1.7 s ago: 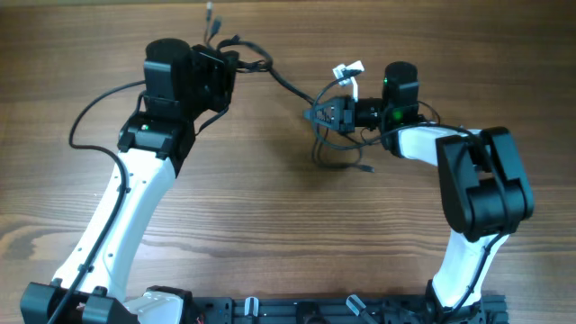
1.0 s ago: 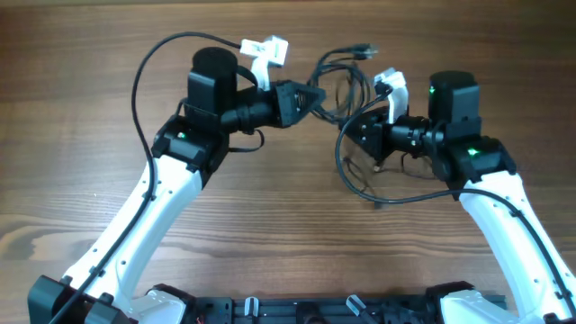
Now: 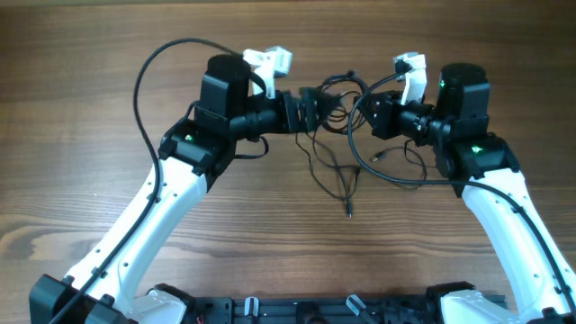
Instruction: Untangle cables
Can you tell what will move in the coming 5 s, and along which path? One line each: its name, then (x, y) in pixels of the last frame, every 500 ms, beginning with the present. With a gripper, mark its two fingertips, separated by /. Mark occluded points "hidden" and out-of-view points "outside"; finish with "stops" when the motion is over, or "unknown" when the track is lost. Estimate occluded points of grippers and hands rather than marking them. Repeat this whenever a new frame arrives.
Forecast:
black cable: (333, 135) (333, 143) (309, 131) (301, 130) (324, 139) (340, 148) (339, 156) (337, 161) (335, 158) (333, 155) (412, 104)
black cable with silver plug: (335, 121) (334, 131) (302, 132) (292, 137) (315, 146) (329, 157) (335, 168) (339, 175) (333, 172) (328, 169) (303, 158)
looped black cable: (333, 140) (332, 149) (292, 167) (276, 177) (298, 181) (315, 185) (314, 188) (312, 190) (308, 189) (304, 187) (290, 176)
robot's left gripper: (303, 102)/(336, 102) (319, 118)/(348, 106) (235, 107)/(255, 94) (322, 139)/(358, 136) (258, 195)/(300, 189) (256, 190)/(293, 168) (299, 158)/(329, 155) (241, 147)/(262, 111) (300, 157)/(324, 122) (326, 144)/(341, 117) (264, 158)/(264, 158)
robot's right gripper: (356, 100)/(356, 100) (359, 101)/(359, 101) (390, 123)/(391, 123) (399, 125)/(433, 146) (390, 131)/(423, 149) (332, 135)/(361, 129) (342, 130)/(377, 134) (312, 150)/(321, 147) (312, 118)/(313, 117) (316, 126)/(316, 126) (485, 80)/(485, 80)

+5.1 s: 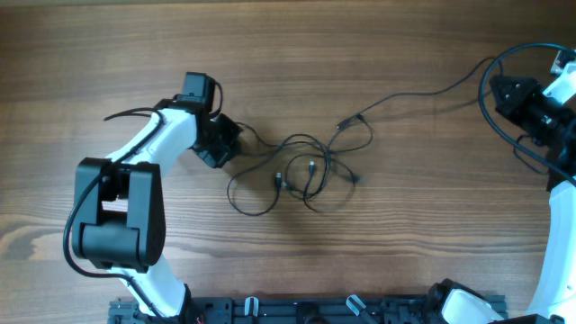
black cable: (432, 92) (464, 99) (421, 95) (388, 123) (397, 109) (372, 130) (376, 126) (380, 119) (380, 119) (371, 137) (364, 135)
black cable with silver plug: (297, 155) (281, 148) (288, 147) stops
robot's left gripper: (243, 152)/(243, 152) (197, 159)/(197, 159) (219, 147)/(220, 146) (227, 144)/(228, 143) (227, 141)/(228, 140) (228, 139)/(229, 138) (227, 138)/(230, 136) (227, 138)/(230, 135) (226, 138)/(231, 133) (224, 139)/(231, 133) (223, 145)/(230, 138)
robot's right gripper: (493, 78)/(493, 79) (538, 40)/(538, 40) (374, 63)/(374, 63) (339, 150)/(340, 150) (405, 108)/(406, 108) (383, 170)/(383, 170) (421, 125)/(422, 126) (396, 98)/(416, 108) (379, 77)/(412, 92) (366, 135)/(405, 138) (367, 133)/(368, 134)

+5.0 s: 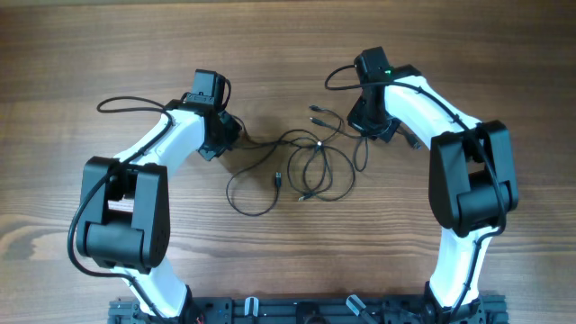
black cable: (364, 135) (459, 115) (498, 142) (537, 168) (555, 185) (545, 188) (543, 191) (536, 192) (513, 191) (492, 195) (493, 193)
robot's right gripper: (367, 133)/(368, 134) (471, 88)/(472, 88) outside outside (550, 161)/(547, 207) (549, 124)/(521, 162) (497, 161)/(505, 187) (536, 90)/(529, 131) (492, 89)/(472, 133) (563, 129)/outside (526, 165)/(563, 174)

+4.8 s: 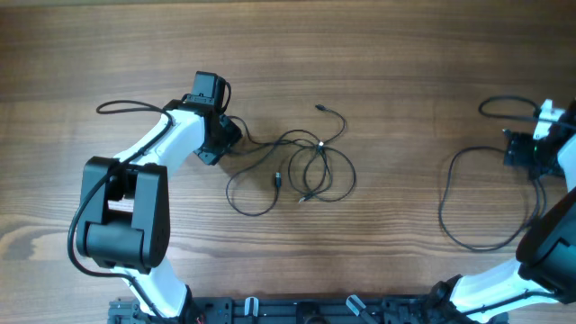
black cable: (492, 195) (495, 188) (515, 175) (550, 168) (549, 173) stops
black cable with silver plug: (290, 146) (290, 146) (290, 146) (290, 146) (290, 146) (290, 146) (290, 146) (290, 146) (375, 117) (460, 88) (545, 59)
looped black cable: (292, 172) (292, 172) (292, 172) (292, 172) (292, 172) (292, 172) (292, 172) (292, 172) (290, 167) (288, 162) (285, 157)
robot's left gripper: (219, 154)/(232, 140) (219, 154)/(233, 140) (220, 150)/(233, 136) (222, 150)/(235, 137) (219, 148)/(249, 124) (171, 124)/(207, 93) (193, 145)/(224, 111) (171, 126)/(204, 93) (168, 129)/(202, 96) (244, 132)/(279, 107) (274, 151)/(310, 132)
robot's right gripper: (511, 154)/(546, 162) (521, 171)/(542, 177) outside outside (384, 111)/(412, 135) (286, 152)/(308, 134) (277, 151)/(296, 129) (267, 151)/(280, 133) (285, 135)/(286, 135) (366, 50)/(367, 50) outside

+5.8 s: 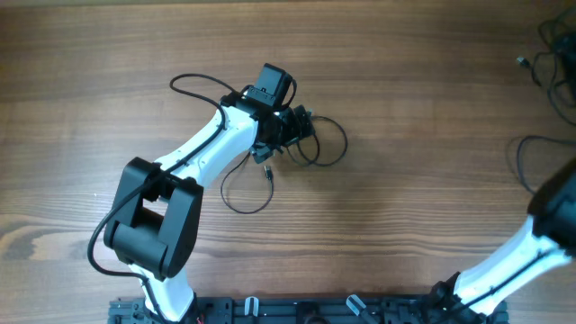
looped black cable: (285, 157) (285, 157) (285, 157) (285, 157) (283, 156) (287, 151) (290, 147) (297, 145) (325, 131) (352, 108) (379, 85)
robot's left gripper: (274, 151)/(310, 132) (236, 141)/(269, 115) (149, 165)/(172, 123) stops
robot's right gripper: (569, 30)/outside (401, 97)/(436, 123) (262, 183)/(285, 172) (261, 179)/(279, 170) (260, 173)/(264, 171) (298, 126)/(330, 114) (258, 172)/(279, 150) (281, 158)/(282, 158) (312, 113)/(351, 95) (277, 160)/(305, 136) (296, 178)/(296, 177)

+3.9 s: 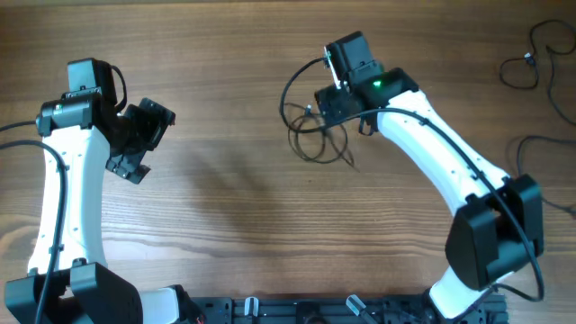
looped black cable: (320, 135) (347, 113) (373, 90) (400, 67) (430, 71) (439, 70) stops
robot's right gripper: (327, 102)/(366, 85) (282, 151)/(312, 128) (294, 180)/(294, 180) (411, 37)/(412, 37) (430, 60)/(450, 56) (469, 58)/(532, 60) (464, 234)/(536, 229) (462, 209)/(511, 220) (432, 155)/(468, 165) (434, 159)/(469, 167) (426, 164)/(476, 164)

